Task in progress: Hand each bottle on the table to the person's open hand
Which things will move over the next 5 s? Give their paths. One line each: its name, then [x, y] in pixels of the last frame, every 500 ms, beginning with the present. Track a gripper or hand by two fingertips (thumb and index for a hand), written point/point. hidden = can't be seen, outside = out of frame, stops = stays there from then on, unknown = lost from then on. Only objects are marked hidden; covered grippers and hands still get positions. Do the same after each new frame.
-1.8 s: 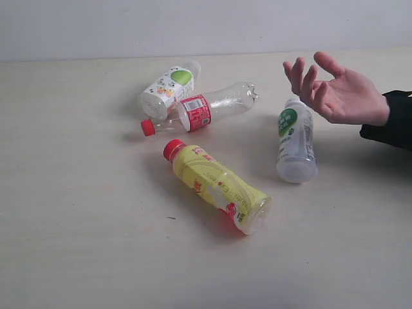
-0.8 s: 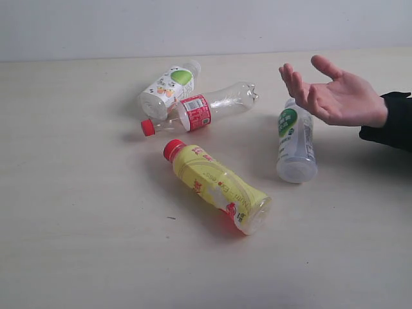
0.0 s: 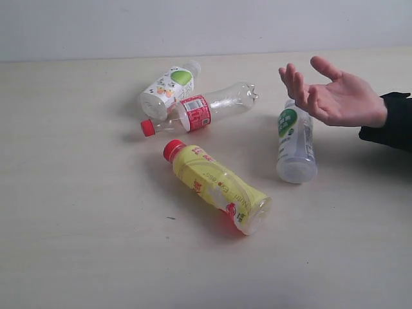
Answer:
white fruit-label bottle: [169, 89] [169, 89] [169, 89] [169, 89] [169, 89] [169, 89] [170, 83] [171, 74] [168, 64] [151, 44] [176, 28]
left gripper: outside outside [140, 53]/[134, 52] [162, 75]/[150, 69] [187, 86]/[169, 77] [185, 89]/[165, 80] [183, 84]/[163, 74] [182, 75]/[162, 66] [178, 63]/[157, 54] [165, 39]/[139, 27] [195, 15]/[163, 8]

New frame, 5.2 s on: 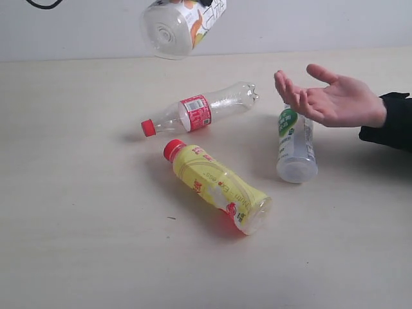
white fruit-label bottle: [186, 21] [274, 43] [354, 69] [355, 79] [345, 90] [337, 99] [334, 102] [332, 104] [326, 101] [334, 81] [378, 37]
left gripper: [207, 5]/[173, 0] [300, 24]/[251, 24] [383, 50]/[322, 53] [373, 66]/[325, 67] [363, 77]/[317, 79] [355, 86]/[311, 89] [352, 91]/[307, 93] [354, 89]/[302, 95] [364, 75]/[282, 96] [365, 49]/[281, 70] [353, 9]/[283, 20]
person's hand: [308, 68]/[278, 71] [308, 69]/[268, 81] [308, 70]/[268, 82] [308, 73]/[272, 79] [309, 76]/[277, 82] [310, 79]/[278, 85] [310, 81]/[277, 89] [314, 81]/[278, 92] [330, 77]/[283, 94] [341, 57]/[289, 73] [367, 5]/[318, 27]

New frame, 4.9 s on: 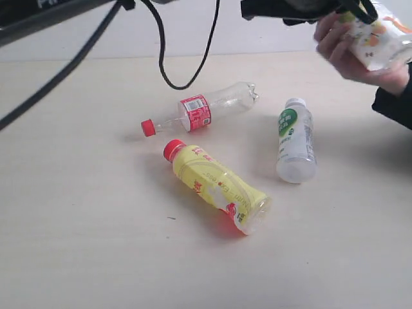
left gripper: [364, 10]/[290, 23] [310, 6]/[255, 7] [164, 79]/[148, 74] [114, 49]/[108, 38] [130, 63]/[126, 51] [137, 72]/[132, 62] [139, 75]/[134, 66] [157, 83]/[149, 83] [195, 93]/[186, 90] [216, 102]/[196, 93] [217, 114]/[196, 101]
person's hand: [367, 5]/[318, 27] outside outside outside outside outside [332, 36]/[289, 75] [307, 67]/[268, 92] [300, 75]/[263, 97] stops

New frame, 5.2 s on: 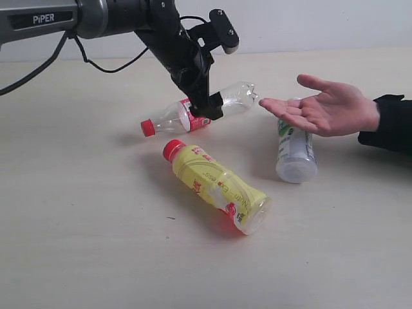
clear red-label cola bottle: [203, 109] [203, 109] [204, 110] [206, 111] [211, 75] [209, 55] [250, 77] [333, 78] [358, 83] [346, 92] [333, 100]
left gripper: [216, 118]/[196, 105] [214, 126]/[196, 107] [210, 127]/[195, 107] [208, 126]/[196, 106] [218, 88]/[202, 69] [220, 55]/[198, 42] [264, 67]/[232, 63] [344, 66]/[315, 71] [369, 70]/[340, 80] [357, 77]/[326, 89] [345, 84]/[313, 98]
person's hand: [298, 78]/[263, 99] [299, 79]/[263, 98] [301, 75]/[264, 93] [302, 73]/[265, 90] [302, 73]/[266, 89] [302, 75]/[267, 89] [304, 77]/[267, 90] [305, 77]/[272, 92] [308, 78]/[276, 94] [311, 79]/[279, 97] [314, 80]/[282, 100]

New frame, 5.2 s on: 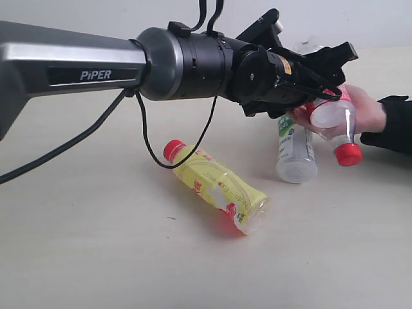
left gripper: [340, 87]/[308, 102] [308, 53]/[279, 59] [276, 20]/[250, 17] [205, 64]/[186, 53] [109, 160]/[98, 142] [51, 212]/[42, 192] [46, 233]/[38, 212] [26, 229]/[17, 212] [11, 228]/[4, 213] [3, 232]/[1, 217] outside

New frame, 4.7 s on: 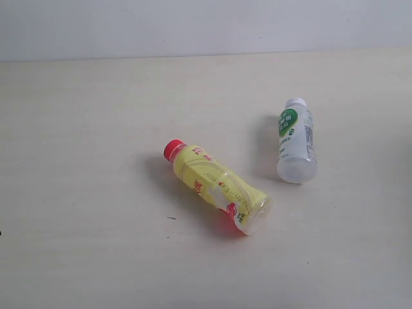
yellow bottle with red cap: [218, 186] [218, 186] [218, 186] [218, 186] [218, 186] [218, 186] [218, 186] [218, 186] [218, 186] [224, 176] [222, 179]
right gripper: outside outside outside outside outside outside outside [221, 169]/[241, 159] [203, 185]/[234, 153] [210, 193]/[236, 162] [214, 202]/[237, 169]
person's hand: outside outside outside [308, 62]/[266, 89] [310, 59]/[269, 85] [310, 59]/[272, 82] stops

